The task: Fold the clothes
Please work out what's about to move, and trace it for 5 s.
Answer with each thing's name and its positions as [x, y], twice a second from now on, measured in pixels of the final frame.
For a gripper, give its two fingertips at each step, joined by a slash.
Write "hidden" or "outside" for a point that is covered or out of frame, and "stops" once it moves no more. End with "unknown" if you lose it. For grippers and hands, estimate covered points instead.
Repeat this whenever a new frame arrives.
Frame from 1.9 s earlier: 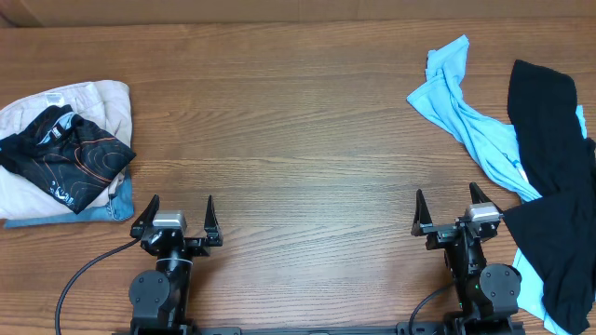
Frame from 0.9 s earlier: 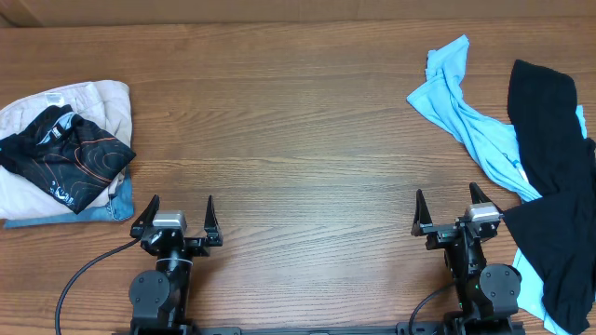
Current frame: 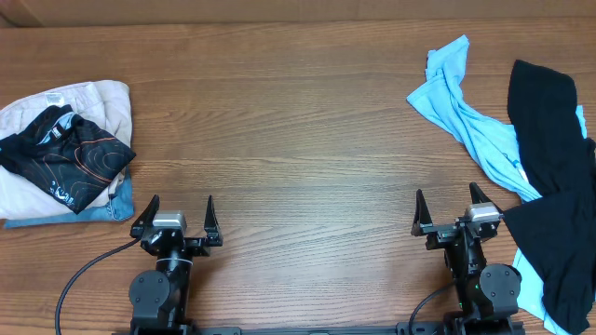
black T-shirt: [555, 191] [555, 191] [555, 191] [555, 191] [555, 191] [555, 191] [555, 191] [555, 191] [538, 184] [509, 172] [459, 165]
light blue shirt: [510, 167] [510, 167] [510, 167] [510, 167] [510, 167] [510, 167] [510, 167] [510, 167] [507, 165] [501, 162] [484, 156]
robot's left gripper: [159, 197]/[209, 196] [159, 197]/[209, 196] [156, 198]/[207, 197] [149, 175]/[203, 175] [154, 152]/[207, 152] stops
robot's right gripper: [419, 192]/[469, 185] [419, 191]/[469, 184] [428, 190]/[478, 188] [447, 173]/[500, 180] [477, 150]/[526, 169] [502, 191]/[538, 225] [505, 196]/[538, 228] [509, 209]/[526, 225] [520, 220]/[520, 220] [507, 127]/[507, 128] [336, 129]/[336, 129]

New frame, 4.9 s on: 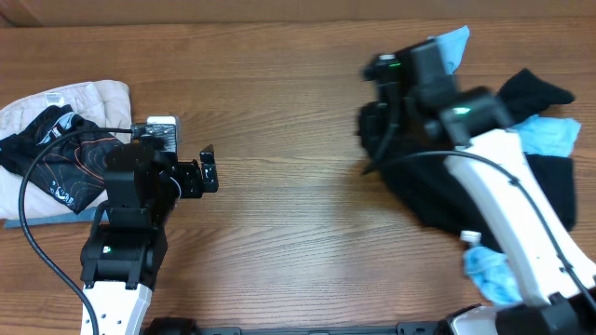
black T-shirt: [466, 164] [431, 171] [423, 183] [424, 186] [426, 186] [428, 186] [406, 167] [360, 147] [308, 128] [267, 114] [233, 129]
light blue shirt: [487, 156] [473, 154] [466, 154] [466, 154] [466, 154] [466, 154] [449, 151] [416, 149] [374, 147] [349, 148] [349, 150]
robot's left gripper: [157, 149]/[210, 148] [160, 149]/[211, 149] [198, 146]/[244, 152] [278, 156]/[315, 155] [310, 161]/[344, 153] [330, 160]/[344, 156] [326, 131]/[326, 131] [266, 68]/[266, 68] [199, 22]/[199, 22] outside [101, 2]/[102, 2]
robot's right gripper: [360, 127]/[360, 127] [303, 139]/[309, 136] [377, 101]/[424, 98] [427, 113]/[475, 122] [427, 115]/[475, 124] [430, 117]/[479, 126] [436, 118]/[487, 127] [438, 118]/[489, 127] [423, 106]/[469, 115] [384, 130]/[424, 136] [355, 99]/[392, 107]

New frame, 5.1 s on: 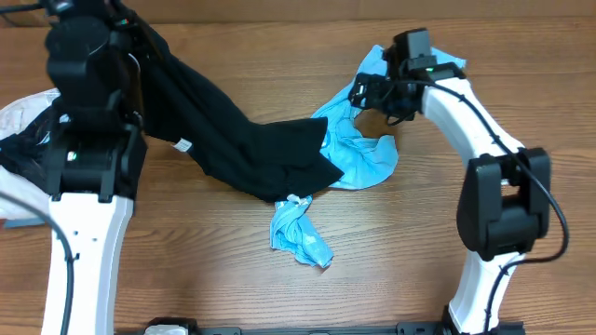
black T-shirt: [226, 133] [232, 138] [237, 142] stops
light blue shirt: [350, 151] [356, 153] [374, 153] [437, 141] [500, 128] [514, 127] [519, 128] [540, 130] [534, 145] stops
robot's left gripper: [109, 11]/[109, 11] [124, 29]/[124, 29] [126, 34]/[126, 34] [126, 34]/[126, 34] [126, 34]/[127, 34] [126, 35]/[127, 35] stops
robot's right gripper: [349, 102]/[385, 109] [336, 119]/[355, 122] [414, 128]/[415, 129] [531, 90]/[553, 102] [393, 108]/[420, 108] [384, 152]/[407, 153] [452, 174]/[452, 174] [568, 178]/[572, 183] [498, 134]/[519, 148] [368, 135]/[391, 134] [312, 149]/[335, 146]

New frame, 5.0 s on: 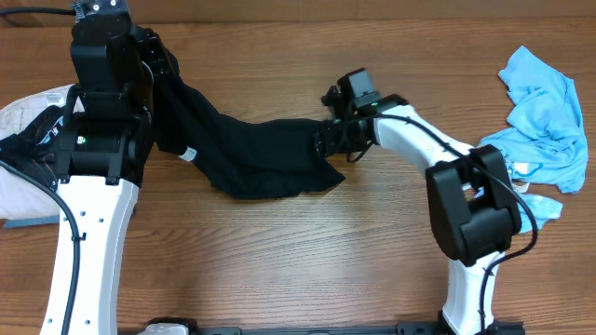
black T-shirt: [237, 142] [241, 142] [247, 141] [248, 140] [248, 140] [307, 136] [382, 131] [389, 133] [395, 135] [399, 137] [388, 140]
robot's left gripper: [129, 36]/[132, 36] [128, 38]/[132, 37] [129, 39]/[132, 38] [129, 40]/[133, 39] [129, 40]/[133, 39] [130, 39]/[131, 38] [151, 54]/[156, 53] [210, 75]/[235, 74] [266, 117]/[296, 115] [279, 134]/[303, 129] [271, 133]/[271, 133]
robot's right gripper: [312, 149]/[335, 146] [322, 148]/[322, 148] [343, 136]/[343, 136] [335, 133]/[356, 133] [339, 135]/[347, 135] [378, 125]/[378, 125] [457, 73]/[457, 73] [476, 74]/[479, 75] [502, 84]/[511, 88] [499, 89]/[509, 93] [498, 93]/[508, 97]

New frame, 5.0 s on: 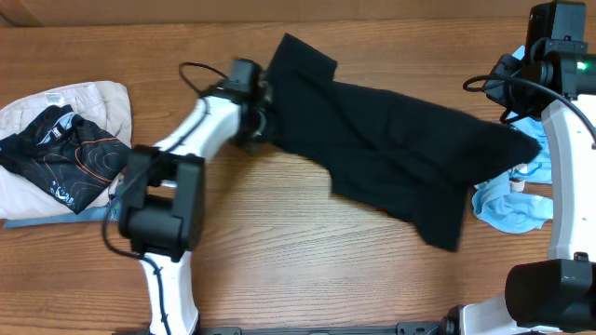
black T-shirt: [388, 140] [264, 121] [256, 115] [256, 115] [258, 108] [259, 104] [259, 104] [261, 107] [264, 110] [298, 98] [289, 100]
robot's left gripper: [271, 133]/[271, 133] [176, 71]/[216, 56] [200, 174]/[239, 161] [241, 194]/[259, 189] [248, 143]/[248, 143] [229, 94]/[229, 94] [227, 89]/[228, 89] [226, 73]/[226, 73] [223, 75]/[223, 75] [202, 85]/[203, 85] [201, 84]/[201, 84]
robot's right gripper: [498, 93]/[508, 97] [490, 97]/[499, 101] [489, 101]/[499, 105] [486, 104]/[496, 108] [472, 109]/[482, 113] [387, 147]/[396, 147] [305, 179]/[322, 162] [286, 175]/[310, 151] [317, 149]/[317, 149] [463, 61]/[503, 71] [396, 140]/[433, 144]

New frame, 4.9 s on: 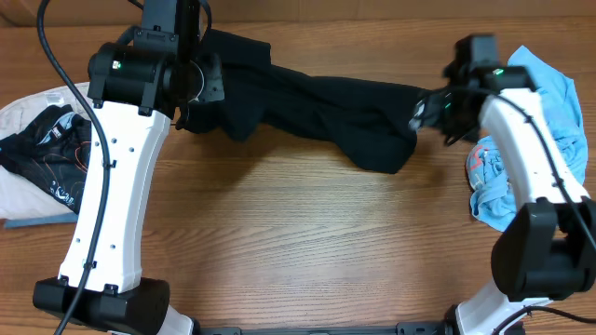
black T-shirt: [289, 100] [291, 100] [302, 93] [314, 85] [320, 85] [318, 95] [311, 99] [284, 85] [257, 70] [256, 98] [261, 130]
robot's left gripper: [201, 84]/[201, 84] [201, 83]/[201, 83] [200, 83]/[200, 83] [182, 53]/[182, 53] [119, 26]/[119, 26] [89, 2]/[89, 2] outside outside outside [174, 32]/[174, 32] [195, 98]/[195, 98]
robot's right gripper: [413, 125]/[451, 132] [361, 167]/[394, 165] [376, 173]/[376, 173] [437, 102]/[437, 102] [508, 57]/[508, 57] [536, 23]/[536, 23] outside outside [470, 33]/[483, 35] [462, 44]/[480, 45] [374, 73]/[389, 73]

